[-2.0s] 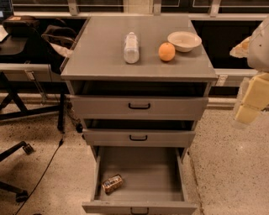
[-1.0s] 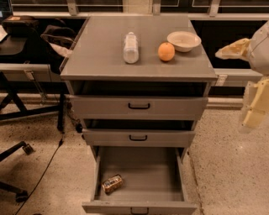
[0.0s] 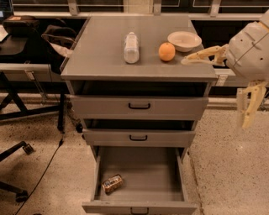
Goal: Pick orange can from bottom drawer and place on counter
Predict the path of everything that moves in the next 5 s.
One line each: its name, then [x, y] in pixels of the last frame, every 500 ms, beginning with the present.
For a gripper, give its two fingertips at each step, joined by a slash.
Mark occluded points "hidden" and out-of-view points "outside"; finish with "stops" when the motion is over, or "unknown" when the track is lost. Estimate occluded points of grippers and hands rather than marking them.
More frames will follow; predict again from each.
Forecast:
robot gripper: [182, 63]/[244, 128] [176, 66]/[234, 131] [165, 77]/[214, 137] [159, 93]/[193, 147] [156, 102]/[182, 153] [156, 108]/[175, 157] [155, 114]/[169, 161] [148, 119]/[157, 163] [146, 121]/[154, 166] [142, 128]/[152, 170] [137, 136]/[151, 174]

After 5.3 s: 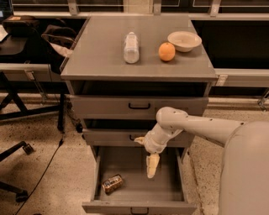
robot gripper: [134, 140]/[150, 177] [136, 145]/[145, 183] [137, 149]/[140, 189] [137, 152]/[138, 191] [136, 153]/[135, 190] [133, 152]/[131, 188] [126, 149]/[127, 184] [126, 150]/[126, 186] [124, 151]/[125, 187] [120, 153]/[124, 187] [117, 154]/[123, 187]

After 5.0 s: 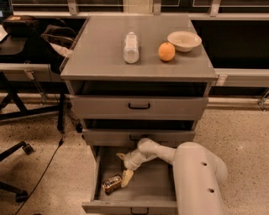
robot gripper: [117, 154]/[123, 187] [116, 155]/[122, 187] [114, 156]/[119, 189] [116, 159]/[119, 189] [116, 161]/[117, 191] [115, 163]/[117, 192] [114, 165]/[118, 194] [113, 168]/[116, 194] [112, 175]/[113, 189] stops

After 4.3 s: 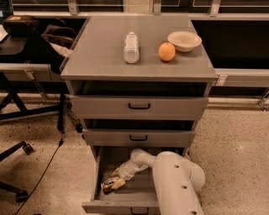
orange can: [111, 184] [110, 184] [113, 180] [116, 173] [116, 173] [115, 175] [115, 175] [117, 164] [115, 164] [116, 163] [117, 159]
robot gripper: [111, 176]/[112, 188] [111, 176]/[112, 188] [115, 172]/[114, 185] [119, 166]/[118, 178] [120, 166]/[117, 179] [119, 168]/[116, 181] [119, 168]/[116, 181] [120, 157]/[117, 170] [117, 155]/[116, 170] [118, 155]/[116, 169] [119, 151]/[118, 166]

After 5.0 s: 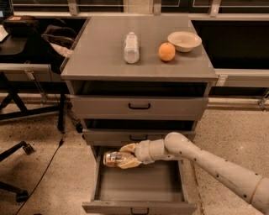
orange can: [117, 159] [117, 151] [116, 141] [113, 131] [110, 123] [105, 113] [96, 94] [86, 82] [74, 71] [79, 64] [86, 58]
robot gripper: [119, 151]/[118, 166] [119, 142]/[118, 158] [118, 131]/[117, 149] [115, 120]/[114, 140] [112, 111]/[111, 132] [107, 101]/[106, 122] [98, 82]/[97, 105] [89, 68]/[89, 92] [76, 58]/[77, 82] [82, 52]/[82, 74] [91, 45]/[90, 67]

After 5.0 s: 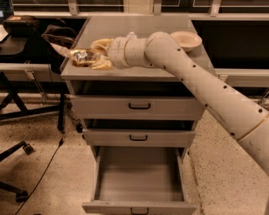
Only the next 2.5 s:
orange can: [86, 58] [93, 56] [95, 54] [95, 52] [94, 50] [98, 43]
robot gripper: [91, 45]/[90, 67] [97, 45]/[97, 64] [99, 43]/[98, 62] [99, 41]/[98, 60] [98, 39]/[97, 58] [103, 25]/[99, 67]

